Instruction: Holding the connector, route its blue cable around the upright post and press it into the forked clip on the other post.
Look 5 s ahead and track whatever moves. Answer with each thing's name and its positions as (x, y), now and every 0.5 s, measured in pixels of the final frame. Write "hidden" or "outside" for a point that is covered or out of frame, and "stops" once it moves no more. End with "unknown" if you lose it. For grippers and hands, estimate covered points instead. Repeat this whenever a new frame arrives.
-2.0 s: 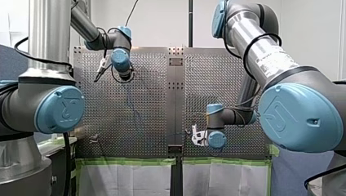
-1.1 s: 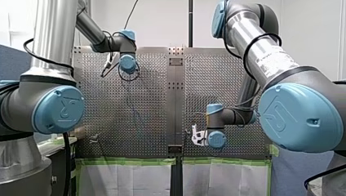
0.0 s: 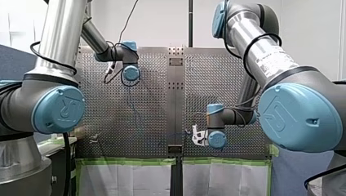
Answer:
robot's left gripper: (131, 71) (131, 70) (130, 83) (133, 99) (132, 107) (132, 112) (133, 119) (136, 127) (141, 133) (145, 145) (155, 144)

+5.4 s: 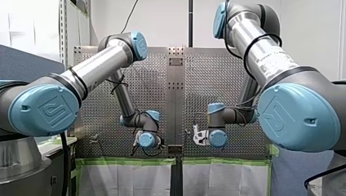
robot's left gripper: (161, 143) (163, 142) (161, 142) (162, 142) (168, 143) (170, 143) (170, 143) (174, 141) (174, 141) (170, 140) (166, 140)
robot's right gripper: (213, 134) (215, 134) (214, 143) (210, 144) (209, 144) (205, 144) (203, 144) stops

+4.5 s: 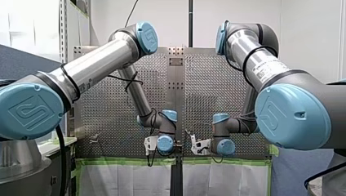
robot's left gripper: (170, 140) (166, 140) (167, 140) (169, 140) (173, 138) (177, 137) stops
robot's right gripper: (202, 144) (202, 144) (202, 144) (203, 144) (204, 144) (206, 141) (208, 139) (209, 137) (212, 136) stops

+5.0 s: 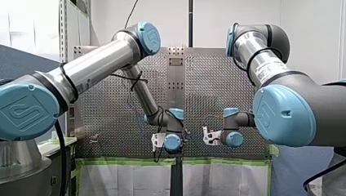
robot's right gripper: (214, 135) (214, 135) (215, 135) (216, 134) (216, 134) (217, 134) (218, 138) (218, 136) (222, 132) stops

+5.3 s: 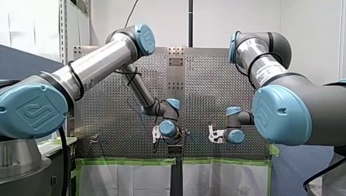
robot's left gripper: (177, 135) (184, 136) (188, 137) (187, 136) (187, 136) (187, 136) (187, 131) (186, 124) (182, 116) (178, 108) (174, 97)

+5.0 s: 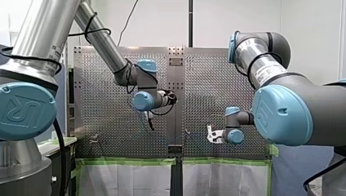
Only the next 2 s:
robot's left gripper: (174, 97) (168, 94) (160, 93) (153, 99) (152, 103)
robot's right gripper: (220, 134) (220, 134) (219, 134) (222, 133) (222, 123)

